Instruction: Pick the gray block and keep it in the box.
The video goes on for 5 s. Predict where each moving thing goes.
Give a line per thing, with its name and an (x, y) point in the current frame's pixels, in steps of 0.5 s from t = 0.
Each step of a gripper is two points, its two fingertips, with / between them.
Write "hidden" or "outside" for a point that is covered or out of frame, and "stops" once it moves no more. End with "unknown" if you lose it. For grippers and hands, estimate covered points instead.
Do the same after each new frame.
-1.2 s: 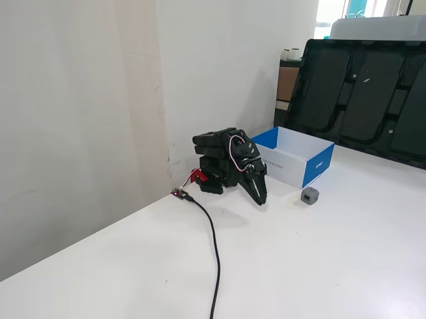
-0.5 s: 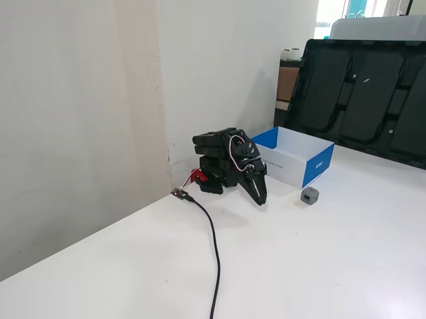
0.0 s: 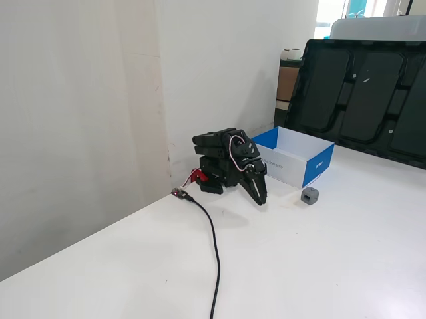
gripper: (264, 204)/(264, 204) (264, 204)/(264, 204) (272, 202)/(272, 202) (278, 197)/(278, 197) (285, 189)/(285, 189) (297, 182)/(297, 182) (300, 182)/(300, 182) (303, 186)/(314, 187) (301, 190)/(315, 192) (299, 192)/(313, 195) (301, 192)/(310, 194)

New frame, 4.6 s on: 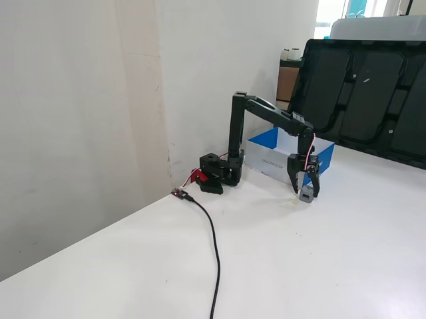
gray block: (307, 194) (307, 193) (314, 183) (322, 152) (310, 137) (296, 128) hidden hidden hidden hidden hidden
gripper: (298, 193)/(312, 197) (301, 192)/(311, 194) (307, 186)/(316, 187) (316, 155)/(326, 154) (297, 135)/(305, 131) (288, 133)/(294, 130) (288, 133)/(296, 128) (299, 151)/(301, 151) (283, 188)/(283, 188) (274, 197)/(274, 197) (274, 199)/(274, 199)

